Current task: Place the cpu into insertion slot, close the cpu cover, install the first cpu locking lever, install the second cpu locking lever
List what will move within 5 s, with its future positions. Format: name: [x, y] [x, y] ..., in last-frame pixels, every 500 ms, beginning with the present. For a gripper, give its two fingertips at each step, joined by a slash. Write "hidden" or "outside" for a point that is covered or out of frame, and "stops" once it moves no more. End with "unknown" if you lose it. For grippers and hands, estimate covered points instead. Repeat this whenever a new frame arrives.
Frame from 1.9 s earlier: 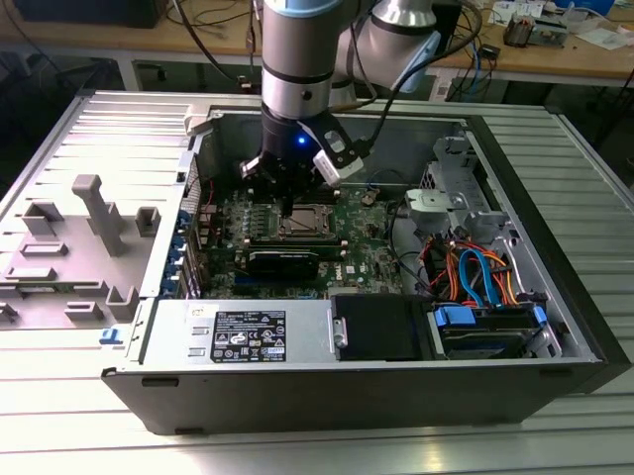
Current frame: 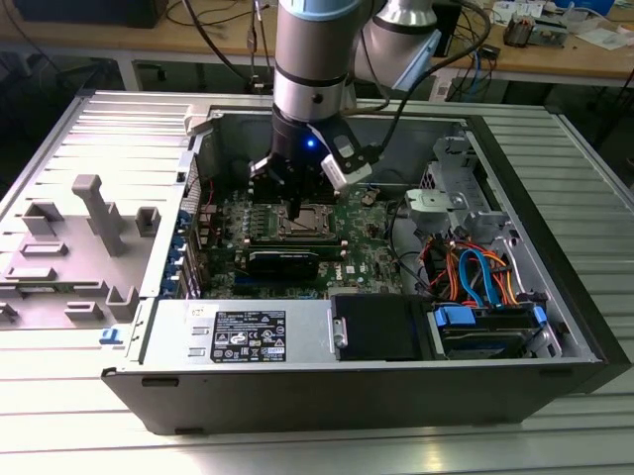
gripper: [294, 214]/[294, 214] [294, 217]/[294, 217] [293, 219]/[293, 219] [291, 220]/[291, 221] [289, 223]/[288, 223] [289, 221]/[288, 221] [289, 221]/[288, 221] [289, 224]/[288, 224] stops

